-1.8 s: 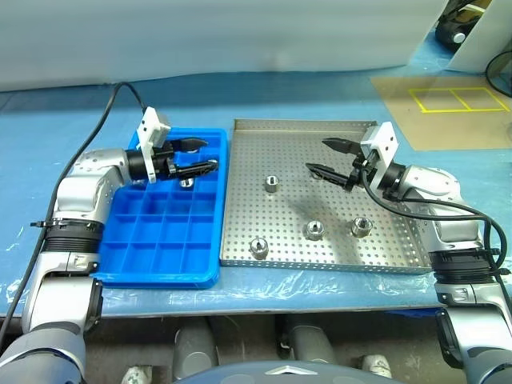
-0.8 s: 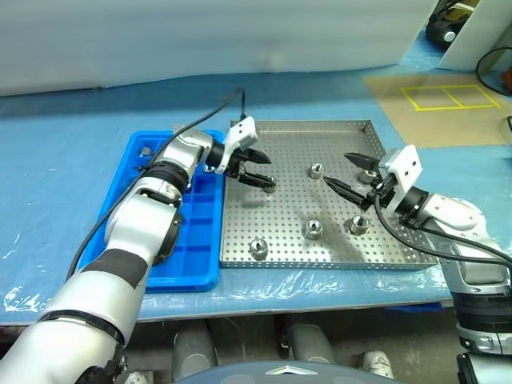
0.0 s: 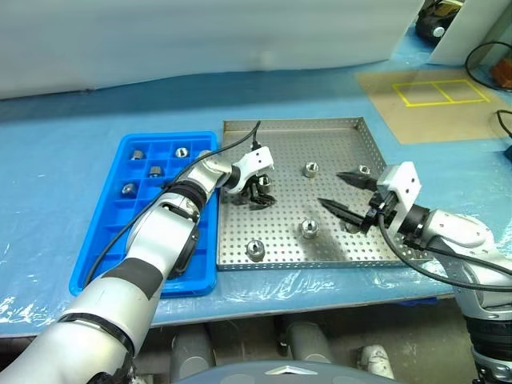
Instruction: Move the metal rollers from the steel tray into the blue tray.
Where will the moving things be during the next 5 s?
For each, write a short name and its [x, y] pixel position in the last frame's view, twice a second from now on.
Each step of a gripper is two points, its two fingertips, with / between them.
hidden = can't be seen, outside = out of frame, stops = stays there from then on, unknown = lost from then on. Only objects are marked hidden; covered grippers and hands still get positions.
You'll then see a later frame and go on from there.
metal roller: [264, 184] [263, 184] [261, 183] [248, 167] [191, 117] [137, 174] [134, 200] [145, 207] [150, 214] hidden hidden
metal roller: [255, 250] [255, 250] [255, 250] [255, 250] [259, 252] [275, 252] [278, 250] [278, 250] [277, 249] [268, 248] [260, 248]
metal roller: [310, 228] [310, 228] [310, 227] [310, 228] [315, 231] [332, 239] [335, 241] [335, 240] [335, 238] [326, 234] [316, 230]
metal roller: [362, 173] [361, 172] [360, 171] [360, 171] [370, 175] [397, 189] [404, 194] [403, 193] [402, 192] hidden hidden
left gripper: [269, 184]/[277, 201] [269, 184]/[275, 198] [269, 183]/[273, 195] [257, 166]/[260, 176] [202, 114]/[205, 126] [150, 172]/[154, 180] [146, 197]/[150, 204] [153, 200]/[160, 208] [142, 180]/[158, 194] [201, 181]/[207, 200] [261, 182]/[256, 205]
right gripper: [335, 174]/[317, 198] [324, 176]/[308, 202] [322, 175]/[306, 201] [313, 172]/[299, 199] [268, 161]/[260, 191] [222, 163]/[223, 195] [215, 170]/[218, 202] [223, 171]/[224, 203] [225, 169]/[226, 201] [271, 173]/[265, 202] [316, 177]/[303, 204]

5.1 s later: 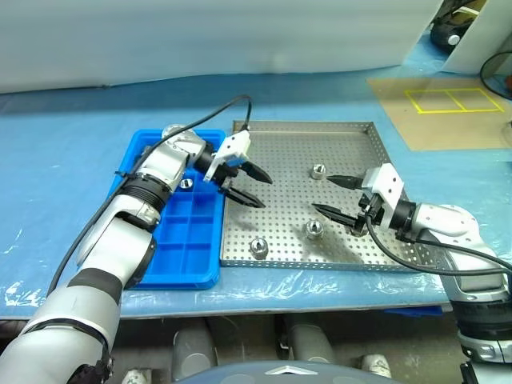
metal roller: hidden hidden hidden hidden hidden hidden [117, 235] hidden [138, 223] [144, 218] [145, 215]
metal roller: [258, 248] [257, 248] [256, 249] [256, 250] [257, 250] [257, 250] [255, 242] [242, 198] [200, 164] [173, 169] [172, 186]
metal roller: [314, 229] [311, 229] [310, 229] [310, 229] [310, 229] [310, 229] [309, 229] [312, 229] [323, 234] [333, 240] [333, 240]
metal roller: hidden [365, 176] [364, 175] [362, 174] [362, 174] [361, 174] [361, 174] [365, 175] [382, 182] [398, 190] [398, 191]
left gripper: [273, 182]/[266, 206] [273, 208]/[258, 232] [266, 225]/[246, 246] [268, 245]/[243, 261] [269, 248]/[248, 260] [269, 250]/[252, 260] [268, 241]/[252, 251] [255, 192]/[242, 208] [211, 156]/[208, 174] [181, 160]/[185, 176] [180, 179]/[185, 192]
right gripper: [326, 178]/[311, 204] [330, 185]/[314, 211] [332, 190]/[314, 215] [319, 209]/[309, 242] [314, 213]/[305, 248] [309, 217]/[302, 254] [302, 216]/[297, 253] [285, 203]/[283, 240] [254, 191]/[257, 228] [229, 189]/[239, 225] [232, 189]/[241, 225]

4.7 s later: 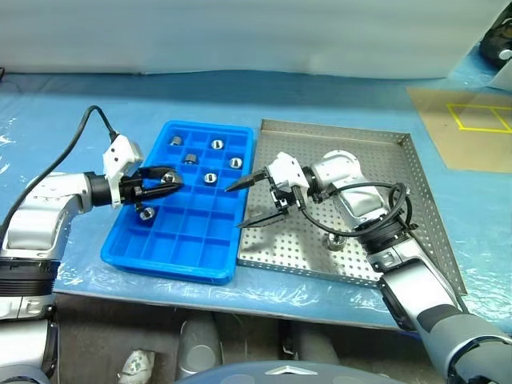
metal roller: [147, 214] [143, 215] [145, 215] [146, 216] hidden [113, 241] [108, 245] [105, 249] [102, 252] [110, 247] [134, 229]
metal roller: [170, 179] [174, 191] [176, 195] [177, 198] hidden [144, 213] [138, 217] [135, 219] [132, 222] [139, 218] [164, 205]
metal roller: [335, 241] [332, 239] [333, 239] [332, 238] [323, 234] [309, 228] [300, 224] [297, 220] [294, 217] [275, 183] [217, 148]
metal roller: hidden hidden hidden hidden [326, 174] [310, 170] [300, 168] [298, 167] [296, 167] [298, 166] hidden
metal roller: [402, 192] [396, 190] [397, 190] [398, 190] hidden [355, 170] [350, 168] [347, 167] [345, 166] [346, 166] hidden
left gripper: [178, 170]/[183, 185] [181, 185]/[186, 197] [172, 138]/[183, 158] [194, 110]/[204, 135] [278, 166]/[275, 193] [318, 207]/[311, 235] [320, 214]/[315, 239] [315, 214]/[311, 236] [311, 214]/[307, 232] [294, 179]/[291, 197] [232, 139]/[236, 157]
right gripper: [224, 190]/[235, 226] [237, 189]/[245, 224] [239, 184]/[245, 220] [253, 179]/[256, 214] [306, 186]/[300, 218] [356, 199]/[341, 229] [366, 204]/[347, 232] [364, 200]/[344, 228] [361, 196]/[342, 225] [337, 183]/[323, 213] [283, 165]/[275, 195]

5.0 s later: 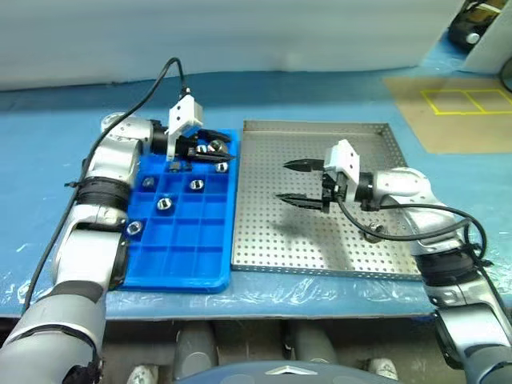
metal roller: [134, 229] [142, 220] [143, 219] [144, 218] [145, 217] [144, 218] hidden hidden hidden hidden hidden
metal roller: [164, 205] [172, 198] [174, 198] [174, 198] [175, 198] [174, 198] hidden hidden hidden hidden hidden
metal roller: [217, 148] [172, 186] [154, 248] [158, 247] [162, 246] [163, 246] [154, 253] stops
metal roller: hidden [395, 187] [395, 188] hidden hidden hidden hidden hidden [381, 179] stops
left gripper: [232, 139]/[236, 157] [187, 178]/[190, 193] [172, 240]/[176, 254] [175, 203]/[182, 222] [178, 166]/[188, 190] [199, 132]/[210, 162] [270, 142]/[277, 172] [279, 160]/[278, 193] [278, 172]/[274, 206] [278, 174]/[274, 208] [274, 173]/[270, 207]
right gripper: [283, 165]/[275, 195] [249, 175]/[247, 208] [246, 177]/[246, 210] [255, 172]/[254, 205] [263, 167]/[262, 200] [287, 156]/[282, 189] [310, 154]/[297, 180] [318, 151]/[300, 167] [324, 156]/[306, 171] [328, 166]/[308, 181] [324, 168]/[309, 178]

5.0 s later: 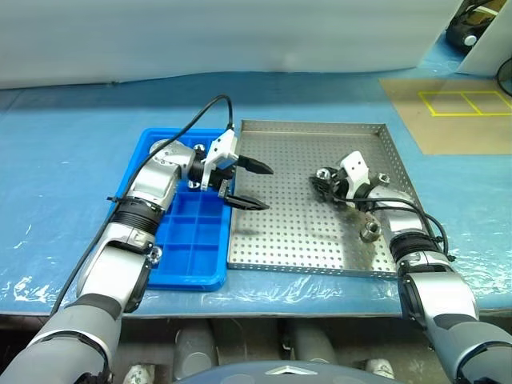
metal roller: hidden [131, 226] [141, 220] [146, 215] [146, 216] [148, 214] [151, 213] [140, 221] hidden hidden hidden
metal roller: hidden [162, 206] [170, 200] [177, 197] [176, 197] [178, 196] [181, 194] [168, 201] hidden hidden hidden
metal roller: [154, 254] [152, 256] [160, 250] [165, 246] [164, 245] [164, 243] [165, 242] [154, 250] hidden hidden [150, 255]
metal roller: [323, 175] [275, 146] [228, 153] [197, 209] [182, 209] [190, 214] [198, 219] [187, 224] [174, 230] [175, 229] [180, 228]
metal roller: [381, 180] hidden [398, 191] [403, 194] [401, 193] [403, 194] [406, 196] hidden [367, 176] [370, 177] [378, 169]
left gripper: [274, 173]/[270, 207] [231, 124]/[237, 158] [166, 153]/[178, 185] [153, 161]/[170, 191] [147, 173]/[165, 203] [153, 164]/[168, 196] [158, 156]/[172, 189] [255, 140]/[260, 173] [290, 149]/[291, 184] [274, 156]/[276, 190] [271, 158]/[273, 191]
right gripper: [324, 168]/[309, 178] [270, 138]/[260, 153] [222, 143]/[215, 165] [188, 202]/[187, 222] [174, 201]/[170, 222] [193, 182]/[187, 208] [213, 164]/[204, 194] [320, 141]/[299, 162] [379, 152]/[361, 158] [380, 154]/[361, 161] [376, 140]/[346, 152]

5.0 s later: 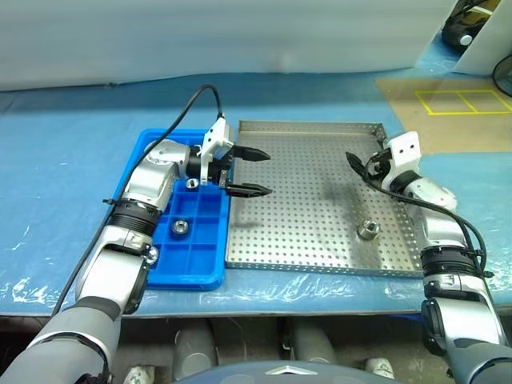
metal roller: hidden hidden hidden hidden [128, 231] [141, 222] [152, 215] [155, 213] [153, 213] [151, 214] hidden
metal roller: hidden [161, 206] [166, 203] [166, 203] [157, 207] [171, 201] [183, 195] [185, 193] [183, 194] [181, 195] hidden
metal roller: [150, 255] [150, 257] [154, 254] [154, 254] [146, 259] [158, 251] [167, 243] [169, 240] [168, 241] [162, 245] [148, 255]
metal roller: [180, 228] [180, 229] [186, 226] [186, 226] [178, 230] [190, 225] [200, 220] [202, 218] [200, 218] [194, 220] [178, 228]
metal roller: [378, 169] [383, 179] [389, 186] hidden [339, 143] [275, 150] [246, 186] [230, 196] [230, 200] [226, 202] [210, 206]
left gripper: [271, 158]/[273, 191] [268, 158]/[270, 192] [264, 158]/[266, 192] [264, 158]/[266, 192] [237, 126]/[242, 158] [186, 154]/[197, 186] [168, 164]/[182, 196] [174, 165]/[188, 196] [194, 158]/[206, 190] [242, 148]/[247, 183] [284, 162]/[280, 196]
right gripper: [376, 140]/[346, 152] [387, 166]/[359, 170] [390, 166]/[359, 173] [386, 173]/[368, 175] [330, 130]/[317, 137] [258, 141]/[252, 153] [224, 183]/[225, 198] [212, 186]/[211, 206] [247, 174]/[242, 198] [316, 166]/[304, 189] [366, 195]/[350, 217]

